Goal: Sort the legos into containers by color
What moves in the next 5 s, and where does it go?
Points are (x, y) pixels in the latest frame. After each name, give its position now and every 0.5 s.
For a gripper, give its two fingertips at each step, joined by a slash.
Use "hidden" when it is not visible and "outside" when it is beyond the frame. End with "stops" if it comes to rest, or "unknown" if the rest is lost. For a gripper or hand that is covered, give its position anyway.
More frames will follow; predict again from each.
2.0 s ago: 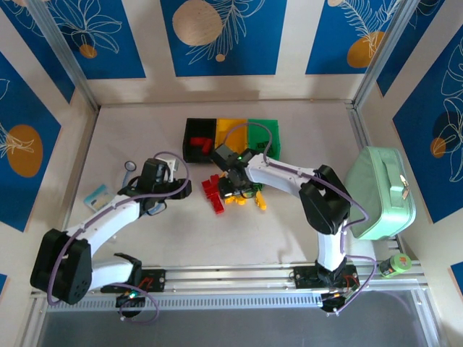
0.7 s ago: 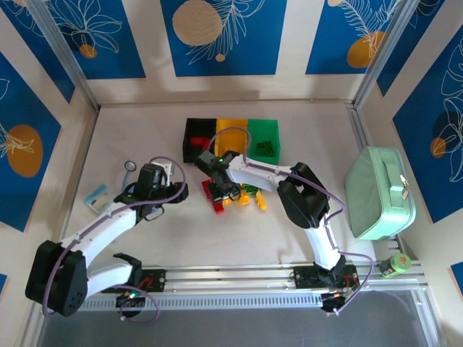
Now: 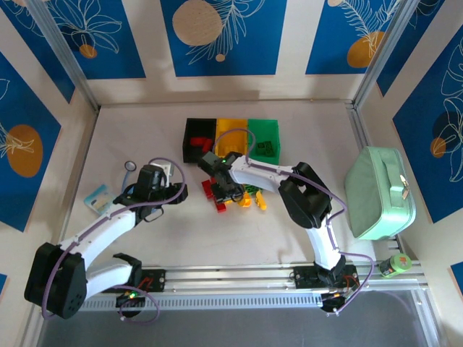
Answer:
small yellow lego brick: (229, 200) (232, 197) (236, 194) (235, 191) (234, 181) (234, 145) stops
long red lego brick: (220, 203) (223, 199) (226, 196) (225, 196) (224, 195) stops
robot's left gripper: (172, 189)/(184, 189) (172, 189)/(184, 189) (172, 189)/(184, 189) (172, 189)/(184, 189) (172, 189)/(184, 189) (172, 192)/(184, 191) (177, 195)/(189, 195) (186, 200)/(198, 201) (197, 194)/(211, 195) (214, 193)/(229, 194) (219, 192)/(233, 193)
robot's right gripper: (224, 199)/(234, 196) (227, 195)/(238, 192) (229, 191)/(240, 189) (231, 190)/(238, 189) (231, 183)/(239, 182) (231, 142)/(239, 142) (225, 137)/(234, 136) (227, 148)/(242, 147) (237, 153)/(253, 152) (247, 159)/(262, 159) (256, 164)/(271, 166)

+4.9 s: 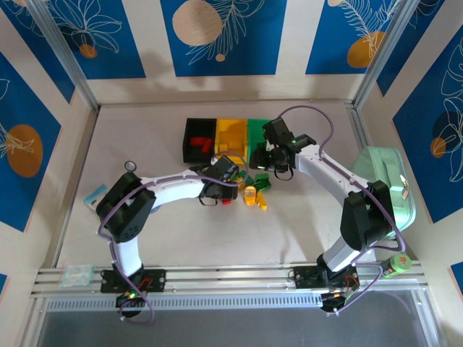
long red lego brick: (224, 195) (216, 180) (207, 164) (198, 148) stops
robot's left gripper: (217, 192)/(232, 193) (222, 196)/(228, 197) (208, 174)/(214, 174) (195, 147)/(201, 146) (186, 142)/(201, 140) (181, 162)/(196, 160) (175, 173)/(190, 171) (174, 178)/(188, 176) stops
robot's right gripper: (256, 164)/(271, 166) (257, 165)/(272, 167) (261, 171)/(275, 173) (262, 177)/(276, 179) (257, 179)/(272, 181) (253, 182)/(269, 183) (252, 192)/(267, 191) (255, 202)/(269, 200) (256, 203)/(267, 201) (263, 206)/(274, 205) (262, 205)/(270, 204)

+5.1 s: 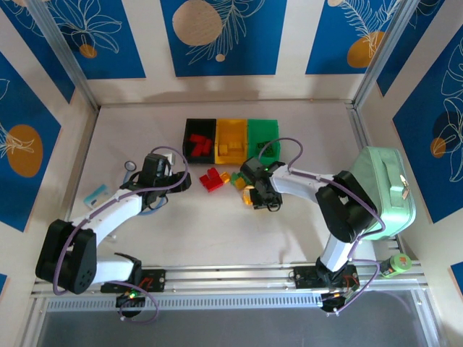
long yellow lego brick: hidden hidden hidden (283, 182) (283, 183) (282, 184) (279, 183) (254, 155) (238, 143) (233, 147) (235, 150)
robot's left gripper: (174, 181)/(187, 179) (174, 181)/(187, 180) (174, 182)/(187, 180) (173, 182)/(187, 180) (173, 182)/(187, 180) (173, 183)/(187, 181) (172, 183)/(186, 181) (170, 183)/(183, 181) (164, 187)/(178, 185) (165, 189)/(179, 187) (177, 192)/(192, 192)
robot's right gripper: (261, 205)/(269, 204) (261, 208)/(268, 206) (271, 179)/(289, 181) (275, 174)/(296, 180) (276, 177)/(294, 186) (276, 182)/(293, 191) (277, 186)/(290, 191) (256, 156)/(271, 159) (233, 139)/(248, 140) (226, 143)/(246, 142) (240, 152)/(261, 153)

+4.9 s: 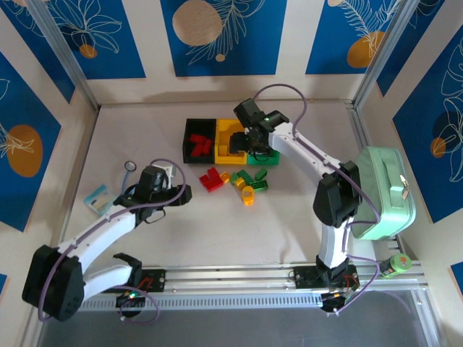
small red lego brick: (205, 179) (205, 179) hidden hidden hidden hidden hidden (192, 145) stops
robot's left gripper: (174, 192)/(189, 191) (189, 185)/(203, 184) (196, 176)/(207, 175) (197, 179)/(207, 178) (181, 187)/(190, 185) (181, 184)/(194, 181) (187, 169)/(199, 166) (193, 134)/(199, 132) (187, 146)/(197, 144) (194, 175)/(207, 174) (188, 184)/(201, 184)
robot's right gripper: (238, 150)/(258, 150) (250, 168)/(270, 169) (254, 170)/(273, 173) (252, 170)/(271, 172) (253, 173)/(272, 176) (250, 174)/(269, 177) (251, 175)/(269, 177) (253, 177)/(271, 180) (253, 178)/(272, 181) (251, 182)/(270, 184) (242, 193)/(259, 193)

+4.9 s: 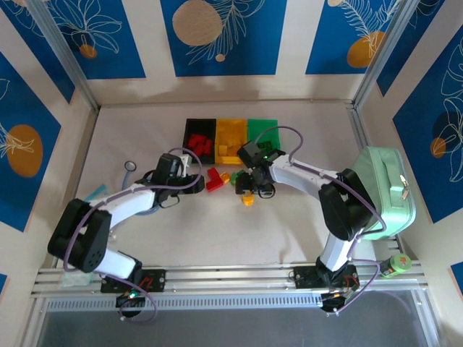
rounded yellow lego piece: (248, 196) (248, 196) (246, 190) (236, 155) (233, 139) (230, 140) stops
robot's left gripper: (190, 183)/(202, 182) (183, 191)/(195, 191) (182, 190)/(194, 190) (179, 195)/(192, 195) (178, 198)/(190, 198) (180, 200)/(193, 201) (189, 196)/(203, 198) (203, 183)/(218, 186) (205, 183)/(220, 187) (214, 189)/(222, 193) (213, 192)/(219, 195)
robot's right gripper: (243, 191)/(260, 191) (242, 199)/(255, 198) (242, 195)/(252, 194) (232, 157)/(241, 156) (228, 140)/(237, 140) (226, 144)/(243, 144) (240, 158)/(258, 158) (253, 171)/(271, 173) (259, 177)/(277, 180) stops

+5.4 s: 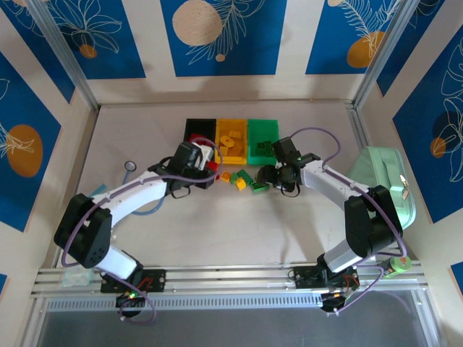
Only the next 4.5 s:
long red lego brick: (209, 168) (199, 142) stops
long green lego brick: (260, 186) (260, 186) (260, 186) (260, 186) (260, 186) (260, 186) (260, 186) (262, 182) (262, 160) (260, 140)
robot's left gripper: (206, 175)/(211, 176) (196, 152)/(202, 152) (188, 148)/(204, 148) (191, 171)/(206, 172) (189, 183)/(204, 185) (185, 189)/(200, 191) stops
robot's right gripper: (263, 181)/(280, 185) (263, 182)/(280, 186) (262, 183)/(278, 186) (260, 185)/(276, 188) (253, 180)/(270, 182) (254, 183)/(273, 182) (253, 185)/(269, 183) (258, 190)/(264, 189) (259, 155)/(265, 154) (257, 139)/(263, 139)

